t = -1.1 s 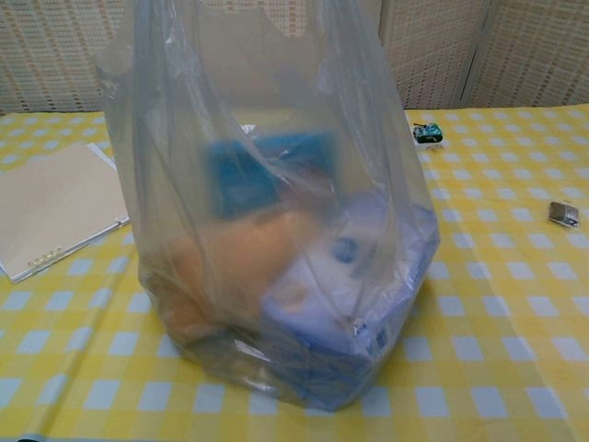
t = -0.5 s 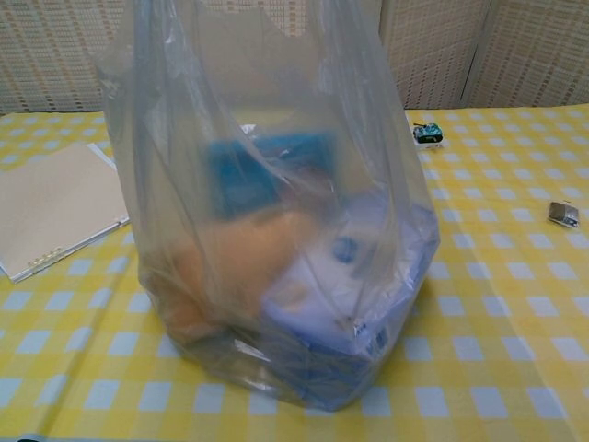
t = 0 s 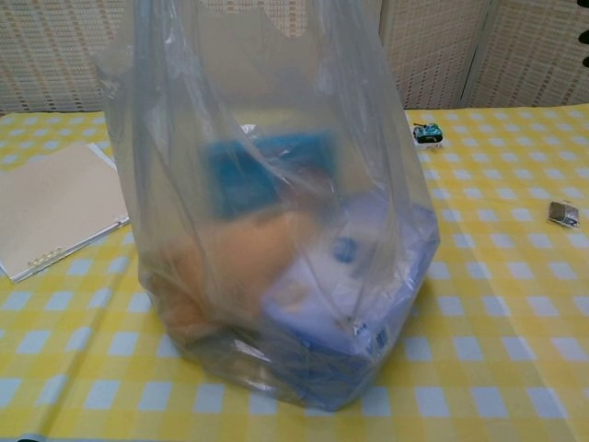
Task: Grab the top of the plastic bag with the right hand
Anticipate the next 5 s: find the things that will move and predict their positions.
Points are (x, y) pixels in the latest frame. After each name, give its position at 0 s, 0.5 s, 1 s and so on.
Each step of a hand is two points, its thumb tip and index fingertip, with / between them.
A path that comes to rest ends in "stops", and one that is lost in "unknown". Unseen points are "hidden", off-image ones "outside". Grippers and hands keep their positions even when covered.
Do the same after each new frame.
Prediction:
black five-fingered robot hand: (587, 0)/(578, 2) (515, 0)/(423, 0) (442, 0)/(350, 0) (391, 0)/(295, 0) (349, 0)/(250, 0) (305, 0)/(202, 0) (257, 0)/(154, 0) (222, 0)/(120, 0) (188, 0)/(87, 0) (164, 0)/(64, 0) (161, 0)/(64, 0)

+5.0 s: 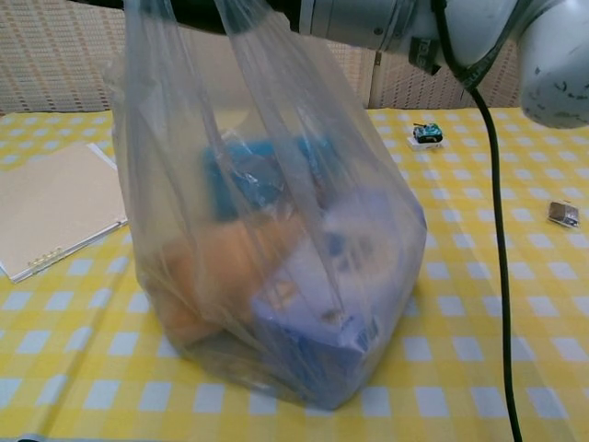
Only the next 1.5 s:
translucent plastic bag with items: (260, 200) (252, 178) (266, 136) (293, 101)

